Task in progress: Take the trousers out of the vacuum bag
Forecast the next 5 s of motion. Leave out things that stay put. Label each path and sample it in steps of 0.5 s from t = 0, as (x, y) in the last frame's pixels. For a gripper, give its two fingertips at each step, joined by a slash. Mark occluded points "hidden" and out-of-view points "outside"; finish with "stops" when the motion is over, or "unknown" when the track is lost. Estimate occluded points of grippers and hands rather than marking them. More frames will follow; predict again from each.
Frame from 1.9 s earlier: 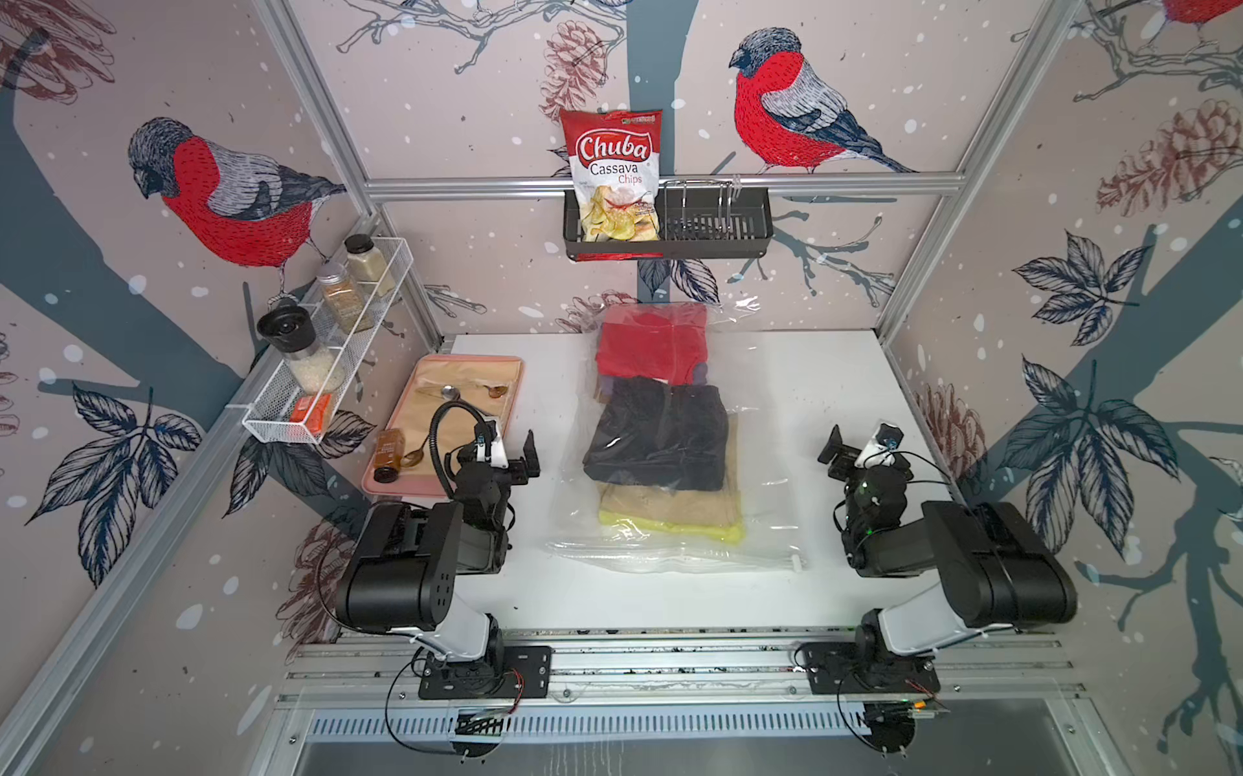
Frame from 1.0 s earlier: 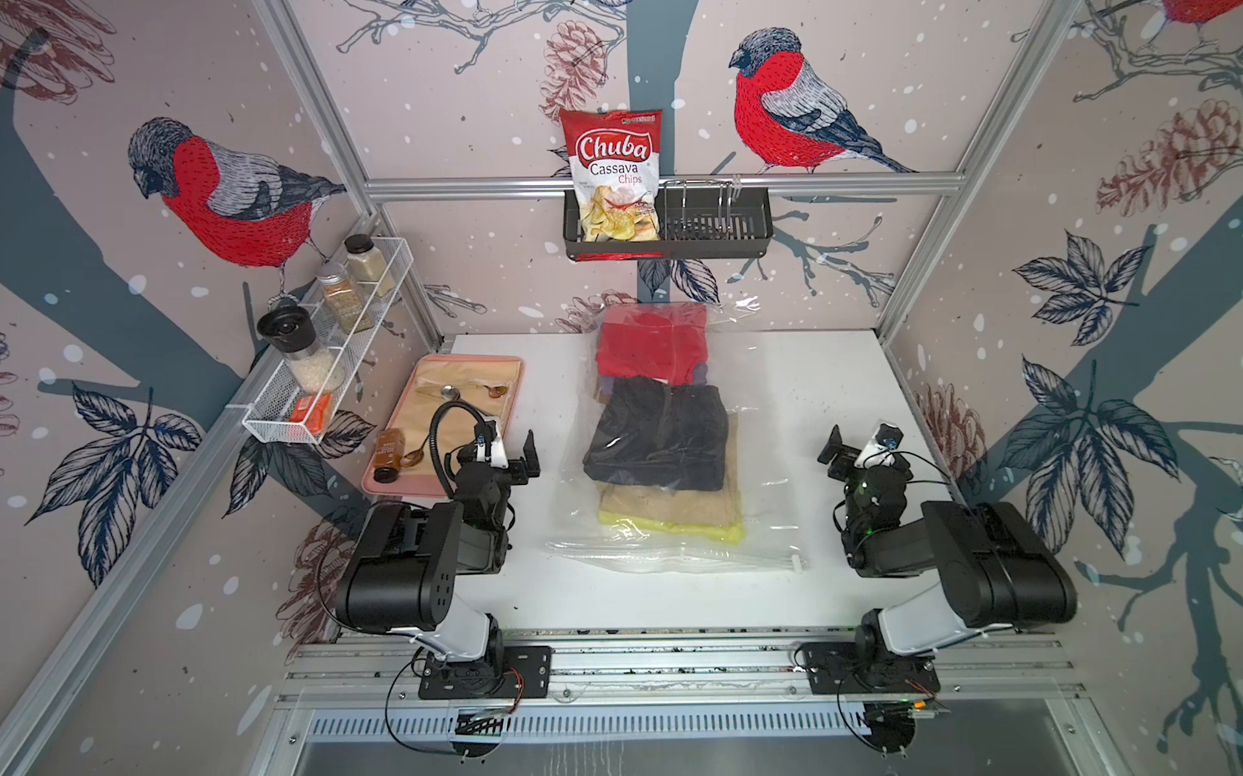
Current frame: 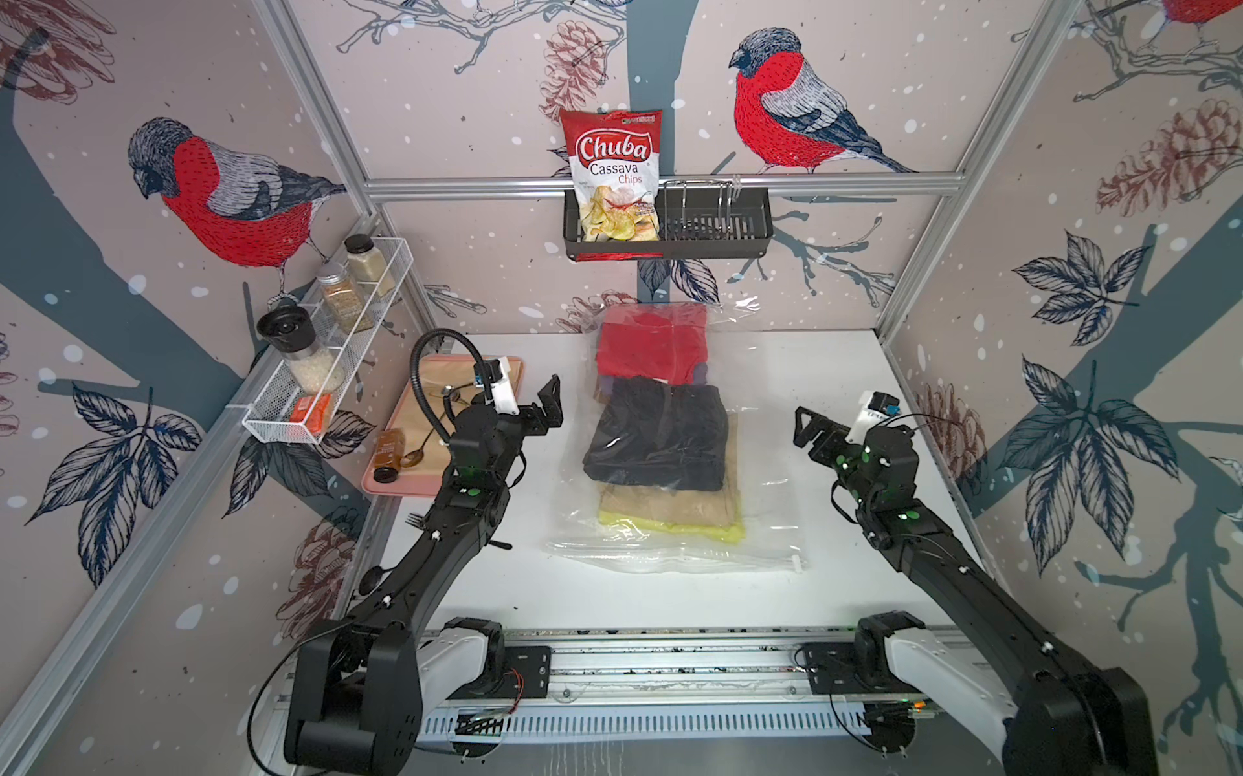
folded red garment: (651, 345) (651, 345) (651, 345) (651, 345) (645, 347) (632, 350) (629, 351) stops
robot's left gripper: (511, 381)/(557, 379) (557, 362)/(589, 356) (569, 368)/(585, 359) (578, 367)/(586, 361) (583, 365)/(583, 365) (553, 380)/(553, 379) (539, 384)/(546, 378) (550, 398)/(564, 386) (565, 397)/(569, 391) (563, 386)/(564, 385) (555, 398)/(556, 398)
robot's right gripper: (799, 410)/(837, 427) (777, 462)/(812, 480) (774, 470)/(810, 488) (774, 472)/(810, 490) (730, 492)/(761, 491) (697, 521)/(724, 509) (696, 560)/(716, 543) (697, 579)/(717, 564) (696, 575)/(716, 563) (701, 565)/(727, 560) (720, 535)/(745, 545)

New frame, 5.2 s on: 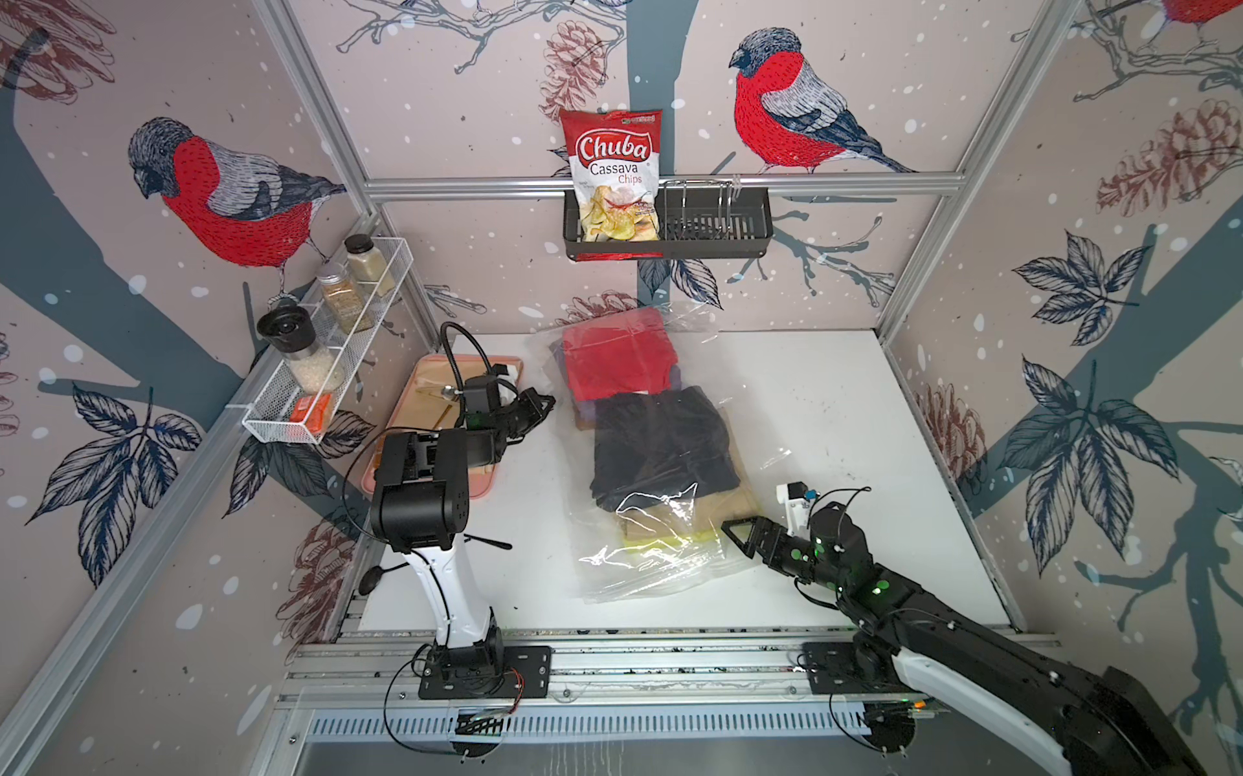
dark grey trousers: (662, 446) (660, 446) (657, 441) (648, 435) (636, 428) (625, 421) stops
clear vacuum bag: (656, 452) (653, 452) (648, 446) (639, 439) (629, 432) (620, 425) (624, 427) stops
folded red garment: (618, 357) (614, 357) (604, 354) (592, 350) (578, 347) (565, 343) stops
folded tan and yellow garments: (682, 491) (680, 491) (675, 486) (667, 480) (659, 474) (651, 468) (653, 468) (656, 469) stops
robot's left gripper: (553, 400)/(554, 400) (550, 401)/(550, 401) (546, 400)/(547, 399) (537, 398)/(537, 397) (524, 389)/(524, 389) (506, 376)/(526, 358) (502, 371)/(536, 352) (559, 406)/(599, 401) (620, 441)/(659, 452) (642, 479)/(689, 507) (666, 500)/(713, 530)
robot's right gripper: (724, 526)/(748, 539) (709, 509)/(736, 524) (709, 485)/(735, 502) (698, 465)/(724, 481) (677, 445)/(703, 460) (678, 437)/(705, 450) (696, 444)/(726, 451) (726, 470)/(754, 472) (721, 522)/(745, 518) (721, 521)/(744, 525) (747, 526)/(764, 529)

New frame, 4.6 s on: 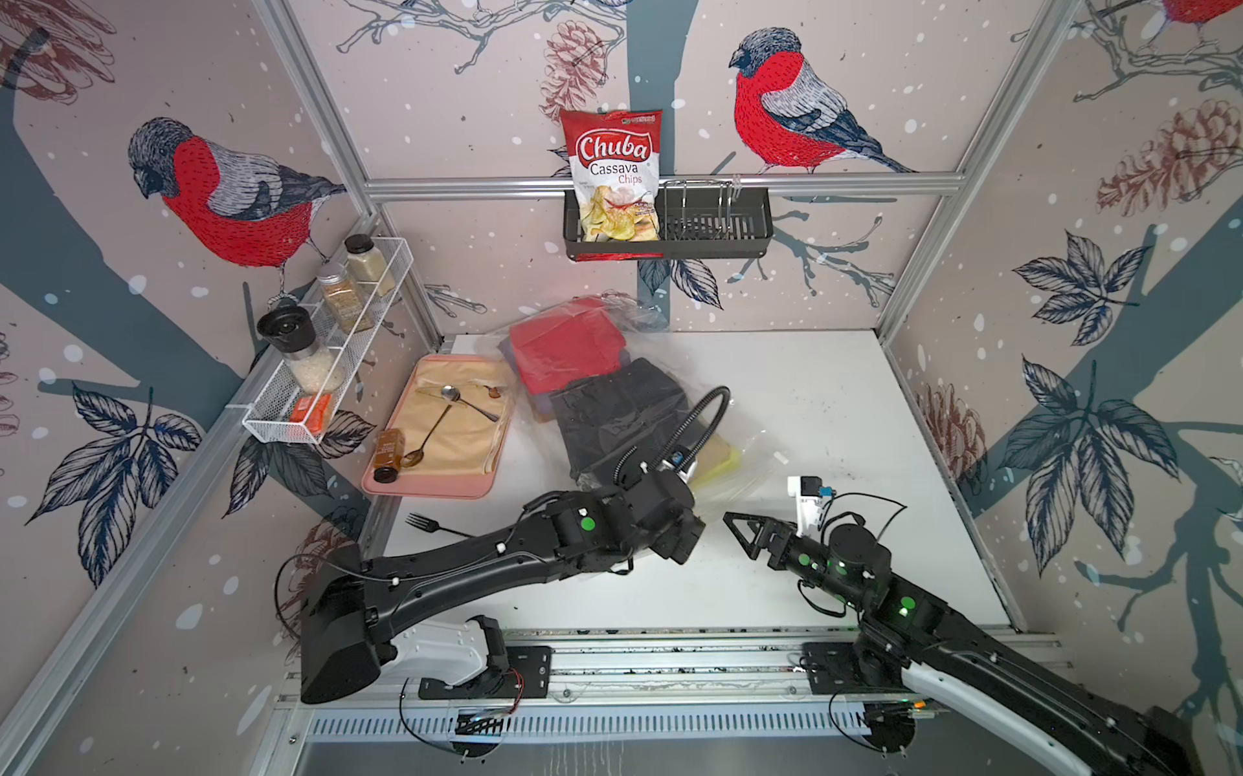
robot's left gripper: (650, 491)/(696, 522) (665, 497)/(711, 525) (660, 484)/(691, 499) (674, 470)/(675, 470) (686, 447)/(686, 447) (679, 438)/(681, 439) stops
robot's right gripper: (726, 517)/(747, 521) (748, 529)/(765, 533) (744, 539)/(761, 542) (737, 538)/(746, 540) (728, 525)/(734, 531) (695, 487)/(703, 496) (668, 474)/(675, 483) (663, 452)/(669, 464) (656, 449)/(663, 465) (650, 441)/(658, 458) (648, 435)/(654, 447)

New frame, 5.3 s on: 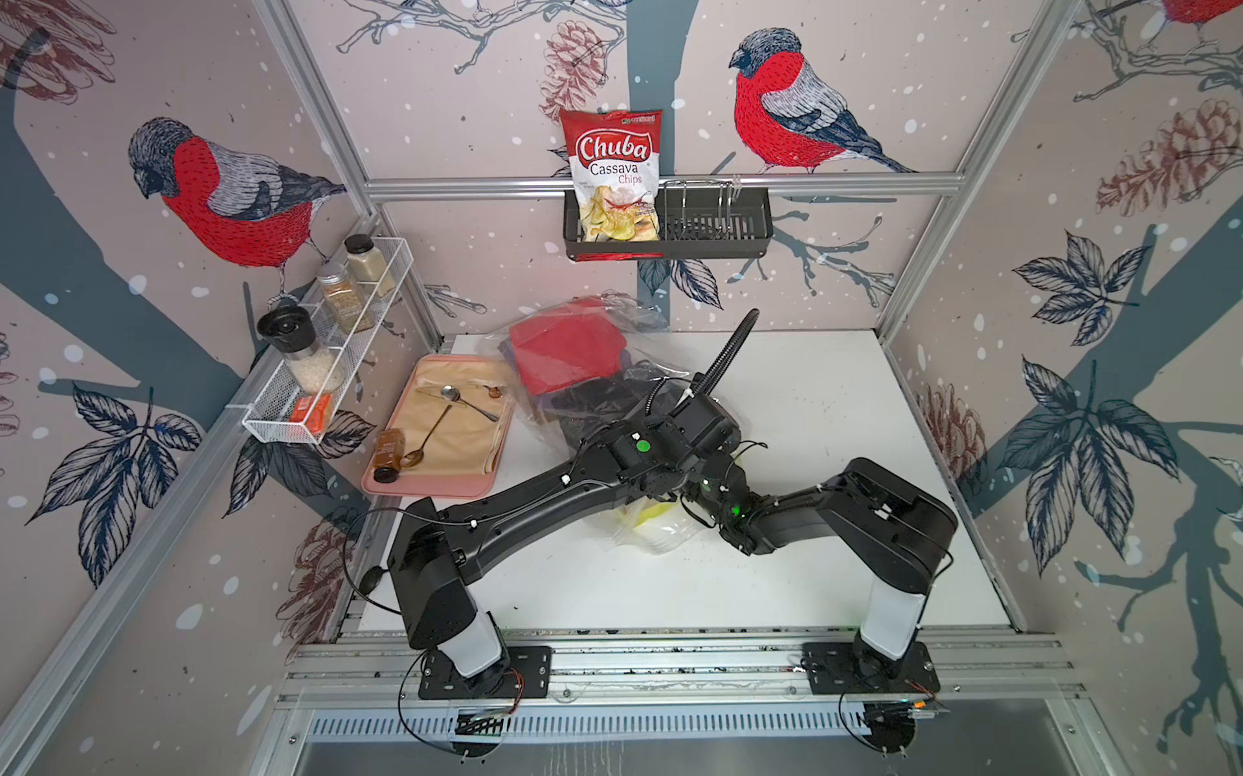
dark grey trousers: (629, 429) (647, 452) (666, 475) (679, 493) (683, 500) (684, 502) (684, 504) (687, 505) (693, 506) (712, 511) (754, 511)
robot's right gripper: (655, 440)/(657, 442) (673, 448)/(675, 451) (685, 471)/(686, 472) (706, 495)/(707, 495) (705, 503)/(712, 507) (692, 511)/(699, 518) (695, 520)/(700, 526) (700, 517)/(700, 518) (706, 511)/(707, 513) (731, 515)/(732, 516) (774, 505)/(776, 505)

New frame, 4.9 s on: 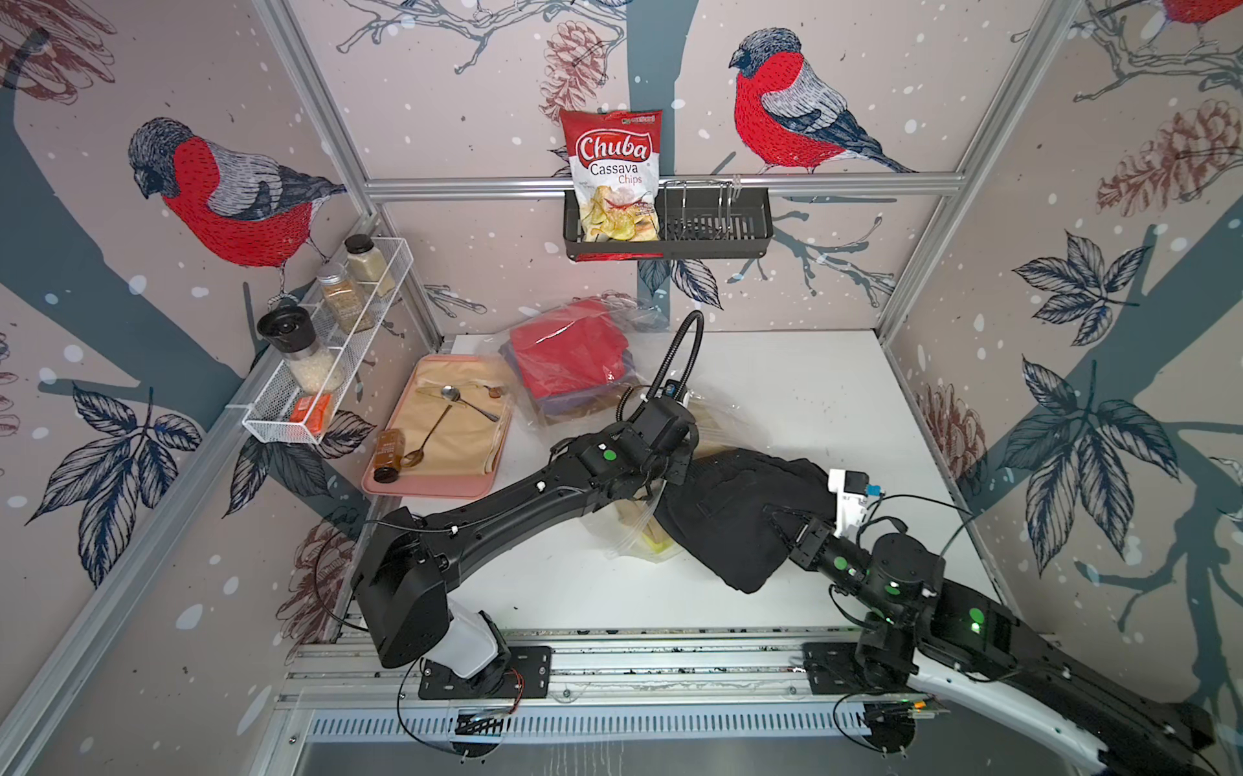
dark grey trousers: (746, 514) (804, 494) (827, 468) (817, 433) (836, 415) (844, 394) (847, 379) (847, 383) (847, 389) (846, 393) (831, 386)
robot's left gripper: (674, 444)/(678, 445) (656, 446)/(693, 458) (691, 454)/(733, 476) (712, 467)/(746, 484) (704, 432)/(741, 444) (750, 423)/(784, 426) (786, 411)/(807, 407) (801, 410)/(819, 404) (811, 406)/(828, 401) (812, 392)/(813, 391) (812, 359)/(813, 358)
robot's right gripper: (766, 507)/(768, 508) (822, 485)/(825, 486) (839, 454)/(843, 455) (830, 416)/(835, 418) (844, 387)/(847, 389) (863, 358)/(865, 361) (858, 352)/(859, 354) (856, 354)/(857, 357) (853, 357)/(854, 359) (852, 362)/(853, 365) (850, 343)/(852, 345)

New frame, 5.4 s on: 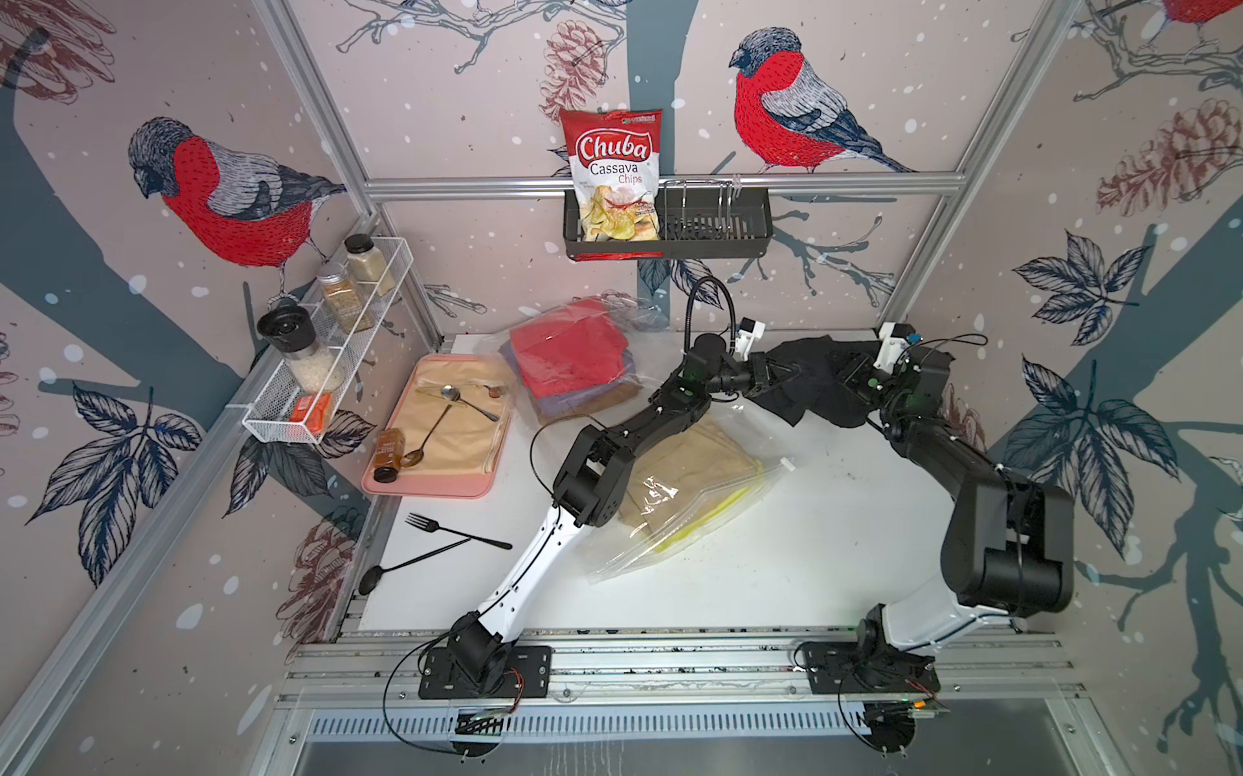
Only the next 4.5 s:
dark grey trousers: (818, 380) (812, 404) (806, 424) (800, 441) (793, 450) stops
robot's left gripper: (797, 371)/(798, 370) (782, 394)/(783, 394) (771, 418)/(772, 417) (765, 447)/(767, 446) (756, 461)/(758, 461) (745, 465)/(747, 465) (741, 458)/(742, 458) (740, 459)/(742, 459) (742, 462)/(746, 462) (721, 445)/(753, 443)
robot's right gripper: (828, 353)/(830, 355) (820, 384)/(822, 386) (814, 413)/(816, 415) (808, 448)/(810, 450) (801, 467)/(804, 470) (800, 479)/(818, 499) (784, 500)/(802, 517) (790, 520)/(791, 521) (786, 506)/(787, 507) (805, 498)/(805, 498)

